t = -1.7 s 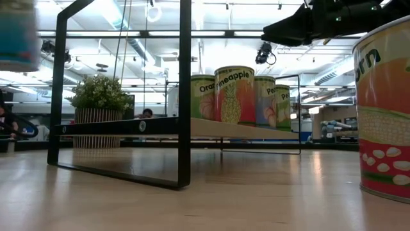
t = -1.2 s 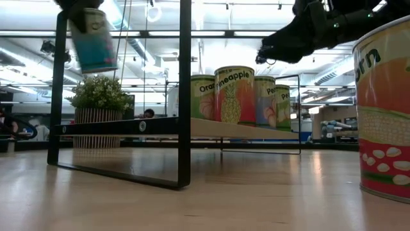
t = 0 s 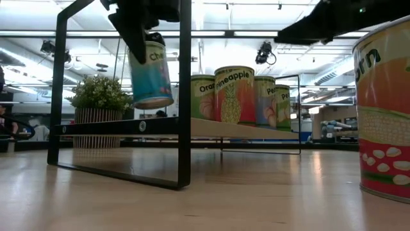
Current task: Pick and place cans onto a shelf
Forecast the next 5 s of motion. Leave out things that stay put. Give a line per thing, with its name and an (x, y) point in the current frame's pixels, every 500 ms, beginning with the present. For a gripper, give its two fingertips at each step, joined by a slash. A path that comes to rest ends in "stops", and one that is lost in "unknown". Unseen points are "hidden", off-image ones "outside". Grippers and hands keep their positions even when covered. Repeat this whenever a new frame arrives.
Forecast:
blue cherries can: (150, 75) (156, 81) (161, 88) (163, 95) (163, 96) (166, 91) (171, 85) (172, 87) (172, 89) (173, 91) (174, 93)
robot's left gripper: (156, 74)/(145, 63) (168, 75)/(161, 62) (166, 88)/(158, 79) (170, 90)/(161, 83) (172, 89)/(160, 85) (173, 87)/(159, 83) (181, 72)/(168, 70) (177, 77)/(164, 73) (180, 77)/(171, 71) (180, 78)/(173, 72) (177, 79)/(170, 73)
robot's right gripper: (276, 37)/(273, 42) (275, 35)/(273, 33) (273, 21)/(268, 22) (271, 21)/(266, 28) (274, 22)/(266, 32) stops

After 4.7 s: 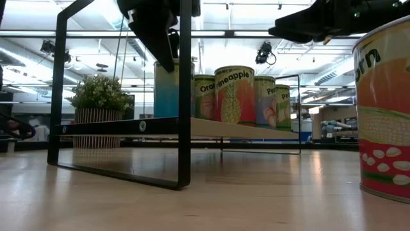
black-framed wooden shelf: (177, 116) (177, 116) (177, 116) (177, 116) (177, 116) (177, 116) (177, 116) (177, 116) (173, 115) (167, 115) (167, 115)
robot's left gripper: (179, 78)/(173, 72) (177, 79)/(171, 72) (174, 76)/(167, 67) (168, 65)/(159, 50) (170, 61)/(162, 54) (169, 64)/(159, 68) (170, 60)/(162, 67) (165, 58)/(161, 64) (152, 67)/(130, 67) (172, 20)/(159, 8) (170, 35)/(158, 30)
robot's right gripper: (274, 24)/(268, 32) (274, 23)/(268, 31) (274, 23)/(268, 31) (275, 21)/(268, 30) (277, 18)/(268, 28) (277, 16)/(268, 26) (277, 16)/(268, 26) (278, 17)/(267, 27) (272, 10)/(261, 19) (276, 17)/(267, 26) (299, 11)/(282, 29)

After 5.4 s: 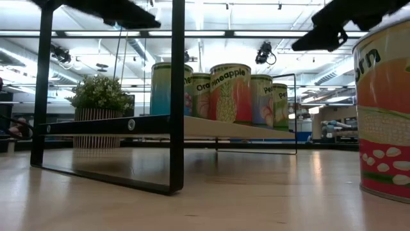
red and yellow corn can: (394, 110) (394, 110) (394, 110) (394, 110) (394, 110) (394, 110) (394, 110) (386, 111) (371, 111) (355, 112) (335, 114)
robot's left gripper: (161, 24)/(156, 17) (149, 6)/(150, 3) (141, 7)/outside (142, 17)/(136, 8) (125, 14)/(122, 3) (113, 9)/outside (103, 2)/outside (95, 12)/(99, 1) stops
robot's right gripper: (311, 24)/(292, 49) (306, 25)/(296, 50) (296, 12)/(288, 46) (294, 19)/(296, 49) (339, 36)/(329, 54) outside/(403, 61) outside outside outside/(409, 146) outside/(372, 103) (371, 67)/(333, 92)

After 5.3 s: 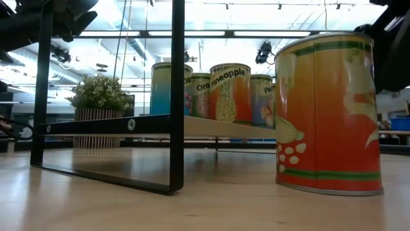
red and yellow corn can: (327, 114) (326, 114) (297, 72) (252, 56) (223, 72) (218, 77) (214, 79) (213, 80) (213, 81) stops
robot's left gripper: (97, 14)/outside (97, 14)/(98, 0) (97, 15)/(99, 1) (98, 17)/(99, 1) (104, 16)/outside (108, 23)/(96, 0) (108, 22)/outside (103, 9)/outside stops
robot's right gripper: (379, 91)/(339, 113) (309, 108)/(298, 122) (306, 112)/(294, 124) (221, 64)/(228, 76) (212, 87)/(217, 95) (205, 90)/(212, 98) (199, 85)/(209, 94) (192, 77)/(205, 86) (180, 60)/(197, 75) (178, 61)/(193, 67) (173, 4)/(186, 18)

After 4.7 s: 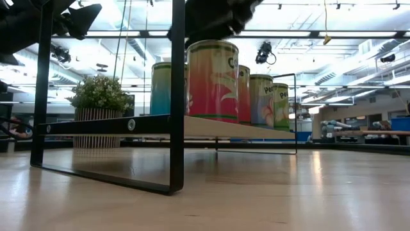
robot's left gripper: (102, 6)/outside (103, 10)/outside (102, 8)/outside (106, 17)/outside (117, 38)/(107, 11) (129, 31)/(119, 5) (113, 53)/(106, 24) (85, 49)/(70, 12) outside outside outside
robot's right gripper: (171, 43)/(186, 52) outside/(203, 9) (217, 49)/(223, 35) outside/(214, 6) (327, 63)/(314, 60) (365, 95)/(348, 85) (326, 89)/(320, 79) (324, 54)/(309, 51) (325, 50)/(309, 51) (325, 49)/(307, 48) (319, 54)/(303, 50)

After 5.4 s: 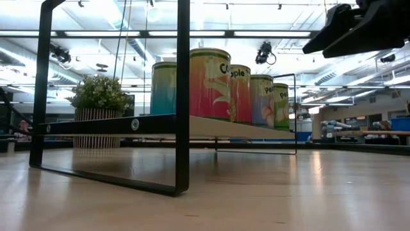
green oranges can: hidden hidden hidden hidden hidden (57, 54) (79, 49) (100, 51) (111, 70) (124, 80) (126, 83)
robot's left gripper: outside outside outside outside outside (59, 53)/(28, 44) (108, 33)/(84, 15) (104, 52)/(92, 30) (104, 73)/(109, 58) (123, 78)/(136, 63) (125, 78)/(137, 62)
robot's right gripper: (321, 56)/(303, 52) (323, 60)/(301, 56) (323, 55)/(300, 52) (324, 55)/(301, 52) (326, 54)/(301, 56) (325, 49)/(303, 66) (322, 53)/(302, 72) (321, 44)/(302, 65) (323, 49)/(302, 65) (320, 55)/(298, 65) (321, 57)/(298, 65)

